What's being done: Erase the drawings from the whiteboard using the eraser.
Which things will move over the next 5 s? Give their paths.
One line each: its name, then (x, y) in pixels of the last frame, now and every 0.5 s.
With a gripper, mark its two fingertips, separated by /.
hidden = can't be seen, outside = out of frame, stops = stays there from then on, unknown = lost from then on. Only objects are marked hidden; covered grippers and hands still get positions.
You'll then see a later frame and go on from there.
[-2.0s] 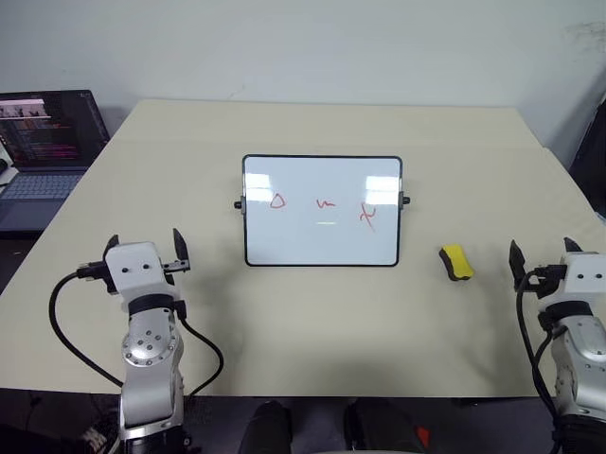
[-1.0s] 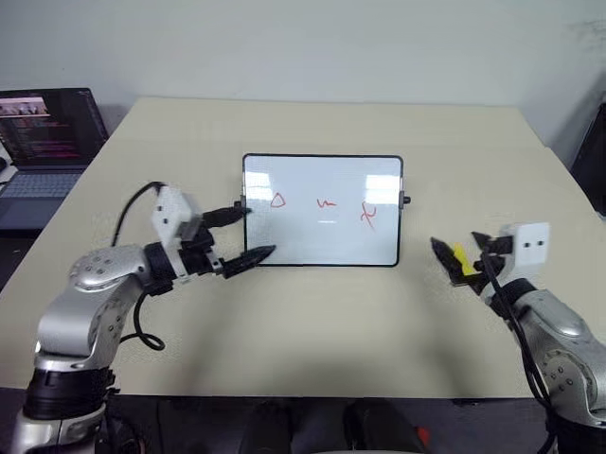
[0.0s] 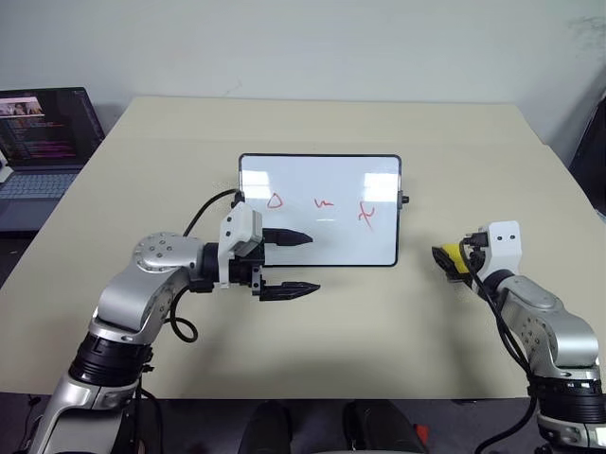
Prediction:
yellow and black eraser: (455, 262) (455, 262) (454, 258) (395, 239) (320, 218) hidden hidden hidden hidden hidden hidden
left gripper: (313, 240)/(321, 287) (310, 240)/(318, 287) (288, 243)/(302, 284) (234, 238)/(261, 268) (204, 224)/(237, 249) (218, 224)/(247, 253) (231, 225)/(256, 256) (231, 227)/(255, 258) (230, 228)/(255, 259) (231, 229)/(255, 260) (235, 231)/(258, 262)
right gripper: (432, 247)/(468, 242) (437, 250)/(468, 245) (438, 248)/(458, 242) (374, 234)/(394, 223) (295, 215)/(312, 198) (286, 206)/(302, 190) (278, 199)/(294, 184) (274, 204)/(288, 189) (270, 210)/(283, 194) (264, 222)/(276, 206) (263, 217)/(275, 201)

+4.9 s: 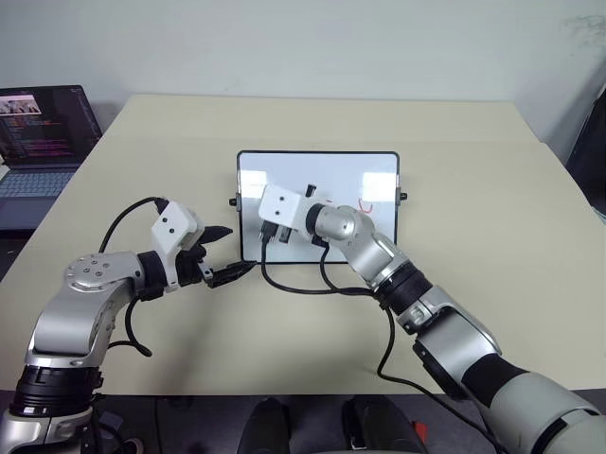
yellow and black eraser: hidden hidden (326, 219) (345, 233) (325, 196) (322, 208) (332, 198) (333, 203) hidden hidden hidden
left gripper: (234, 231)/(258, 262) (239, 232)/(260, 264) (257, 222)/(276, 258) (260, 222)/(277, 257) (260, 226)/(277, 260) (261, 226)/(278, 262) (262, 227)/(278, 262) (267, 224)/(284, 260) (269, 225)/(285, 261) stops
right gripper: (263, 217)/(276, 201) (260, 219)/(273, 202) (306, 220)/(323, 203) (327, 231)/(342, 216) (310, 196)/(326, 181) (309, 209)/(324, 194) (320, 200)/(335, 185) (322, 207)/(337, 192) (322, 217)/(337, 201) (316, 196)/(331, 181) (317, 203)/(332, 188)

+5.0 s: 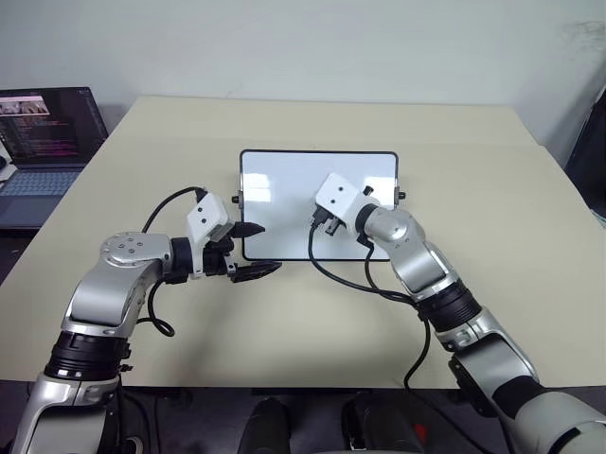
yellow and black eraser: hidden hidden hidden (379, 240) (367, 227) (365, 227) (374, 215) hidden (359, 194) (369, 209) (385, 235)
left gripper: (266, 229)/(282, 264) (280, 228)/(294, 264) (294, 227)/(306, 265) (301, 227)/(313, 265) (299, 229)/(310, 268) (296, 230)/(308, 269) (295, 231)/(308, 269) (295, 232)/(308, 270) (291, 234)/(304, 272) (288, 234)/(302, 271) (295, 228)/(308, 267)
right gripper: (317, 203)/(332, 188) (336, 226)/(352, 212) (356, 248)/(372, 236) (363, 238)/(380, 225) (353, 226)/(370, 212) (352, 227)/(368, 212) (361, 216)/(377, 202) (366, 208)/(382, 194) (354, 201)/(370, 187) (357, 210)/(373, 196) (372, 235)/(388, 222)

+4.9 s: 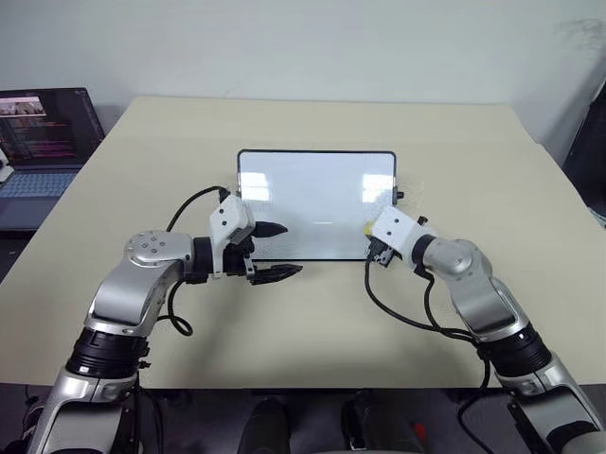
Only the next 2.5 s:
yellow and black eraser: (379, 235) (408, 236) (457, 252) stops
left gripper: (289, 230)/(303, 268) (318, 223)/(330, 264) (357, 231)/(362, 276) (364, 235)/(366, 281) (286, 206)/(311, 240) (145, 237)/(198, 237)
right gripper: (366, 236)/(383, 221) (393, 235)/(411, 222) (445, 245)/(466, 238) (443, 241)/(469, 236) (413, 237)/(454, 224) (406, 280)/(445, 270)

